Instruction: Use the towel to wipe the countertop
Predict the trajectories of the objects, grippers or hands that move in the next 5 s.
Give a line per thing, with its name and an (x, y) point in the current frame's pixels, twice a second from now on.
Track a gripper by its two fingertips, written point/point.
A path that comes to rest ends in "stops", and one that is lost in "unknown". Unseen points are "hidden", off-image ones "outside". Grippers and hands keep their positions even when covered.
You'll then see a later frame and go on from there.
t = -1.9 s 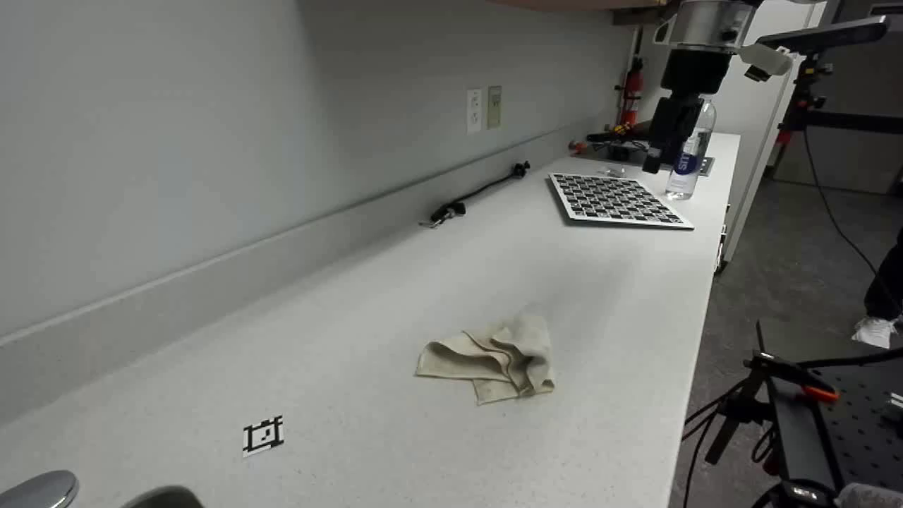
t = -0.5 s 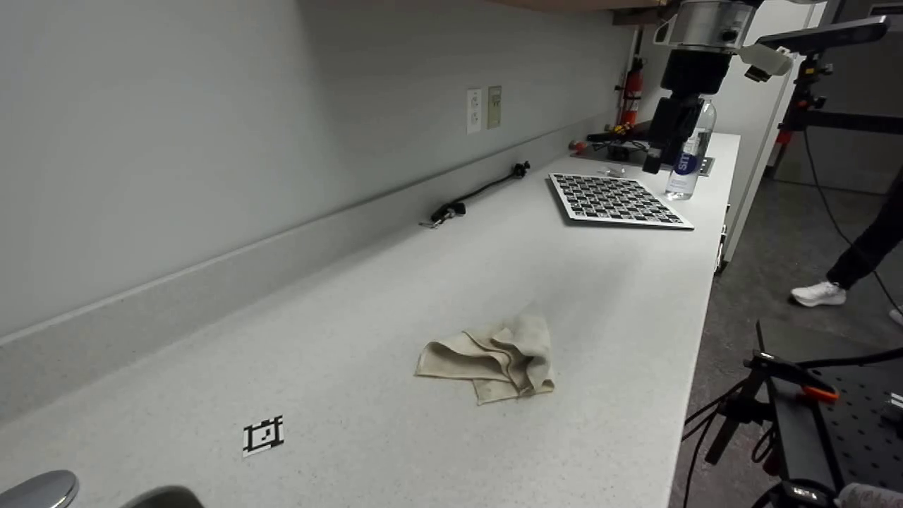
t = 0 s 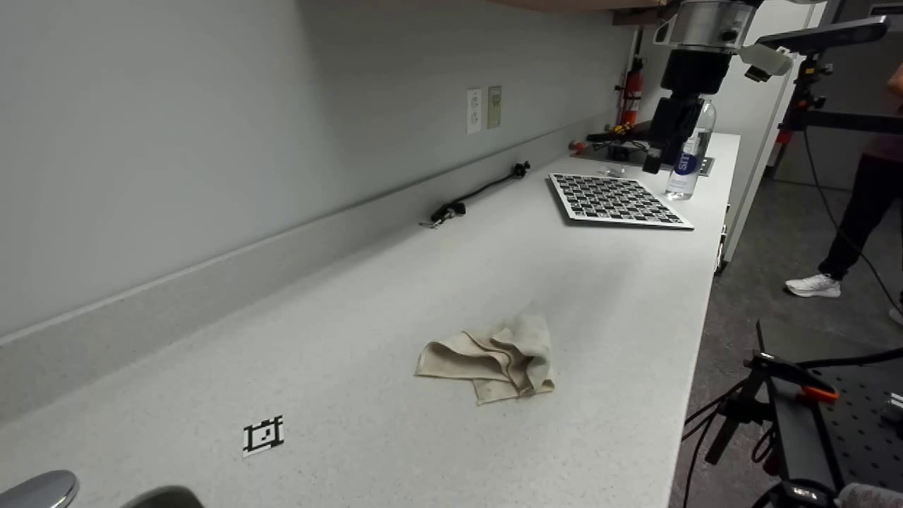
gripper: (669, 164)/(652, 173) (669, 164)/(652, 173) (669, 164)/(652, 173) (669, 164)/(652, 173) (669, 164)/(652, 173) (668, 172)/(653, 182) (664, 199)/(654, 214) (623, 228)/(619, 249) (588, 249)/(584, 274) (591, 253)/(588, 279) (570, 285)/(565, 317)

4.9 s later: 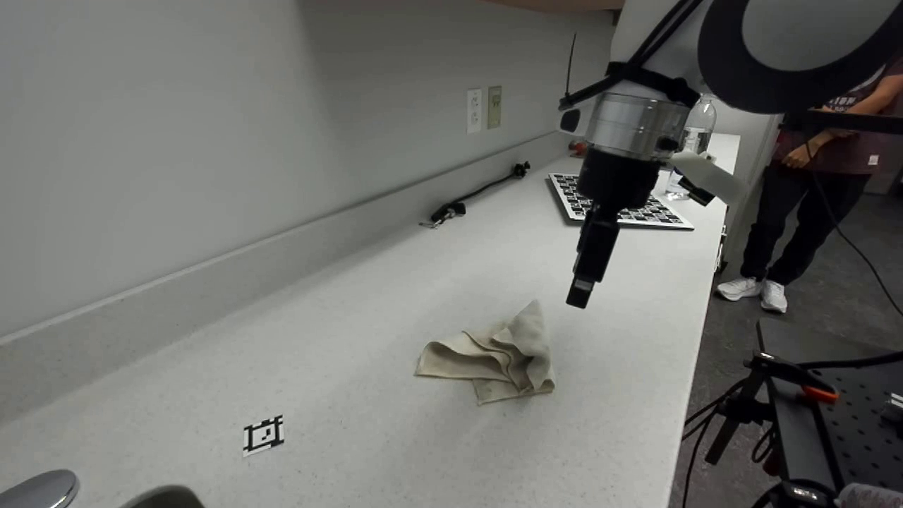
beige towel: (498, 358) (497, 359) (497, 360) (498, 360) (513, 337) (537, 307) (560, 282) (546, 300) (509, 362) (479, 423) (476, 395)
gripper: (580, 274)/(576, 304) (536, 311)/(530, 346) (512, 341)/(509, 356) (512, 350)/(512, 351) (527, 331)/(527, 332) (552, 295)/(551, 296) (578, 274)/(577, 275) (563, 295)/(562, 296) (523, 355)/(522, 356) (487, 455)/(487, 457) (477, 438)/(477, 440)

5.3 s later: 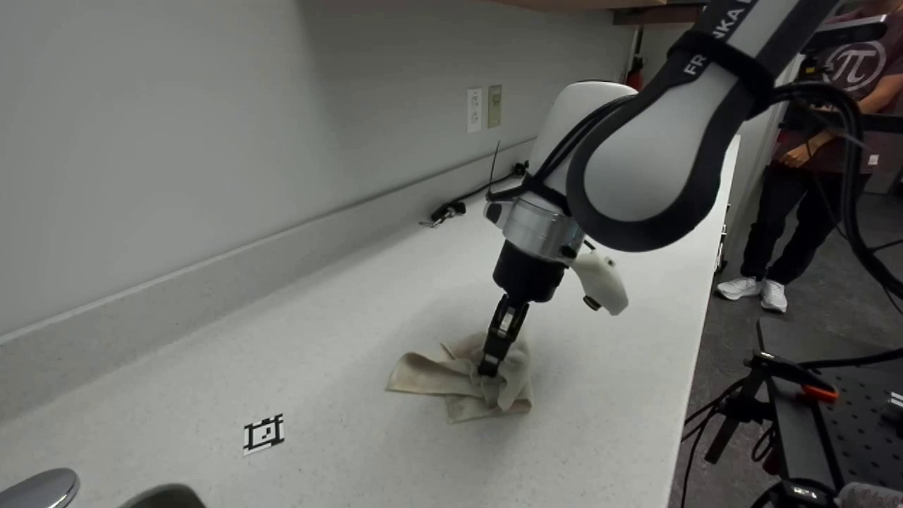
beige towel: (474, 377) (514, 310) (523, 308) (494, 419) (496, 439) (507, 383) (518, 326) (531, 305) (520, 369) (525, 456) (520, 391)
gripper: (487, 374)/(486, 375) (530, 307)/(529, 308) (536, 309)/(536, 310) (512, 407)/(511, 408) outside (510, 436)/(510, 438) (529, 328)/(529, 329) (546, 305)/(545, 306) (533, 360)/(532, 361) (551, 473)/(551, 476) (538, 389)/(539, 390)

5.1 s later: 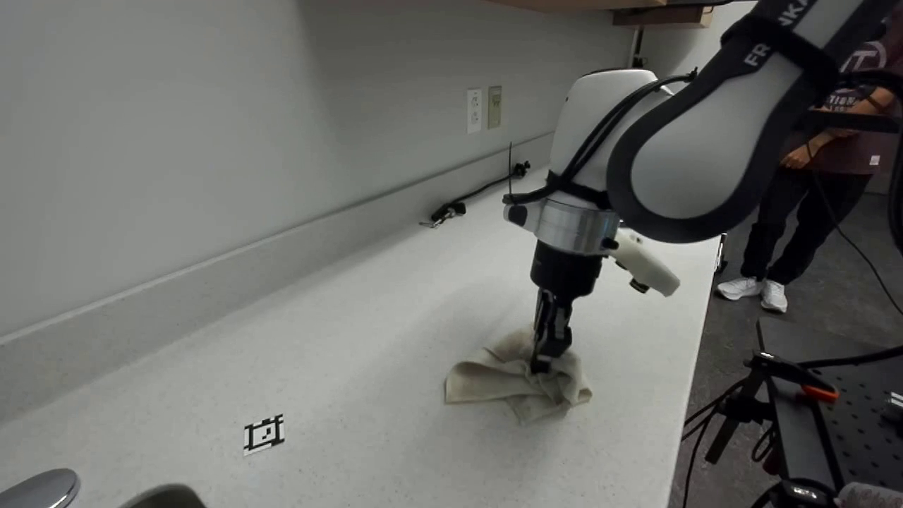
beige towel: (519, 377) (526, 319) (528, 320) (521, 393) (524, 456) (525, 424) (525, 376) (526, 351) stops
gripper: (538, 372)/(538, 373) (542, 303)/(541, 304) (542, 314)/(542, 315) (538, 380)/(538, 382) (546, 463)/(546, 466) (537, 384)/(537, 385) (539, 327)/(539, 328) (539, 314)/(538, 328) (549, 295)/(545, 327) (563, 253)/(559, 280) (575, 218)/(572, 240)

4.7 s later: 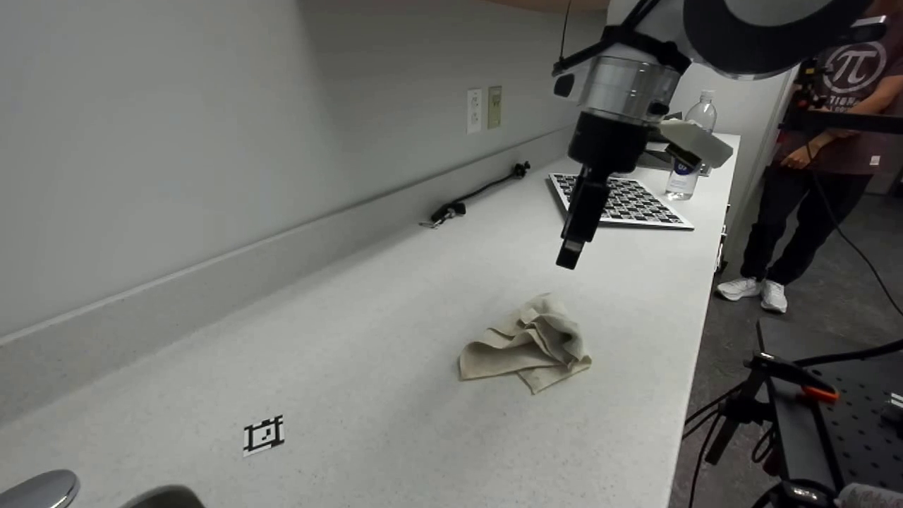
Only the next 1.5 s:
gripper: (568, 240)/(565, 265) (580, 212)/(577, 234) stops

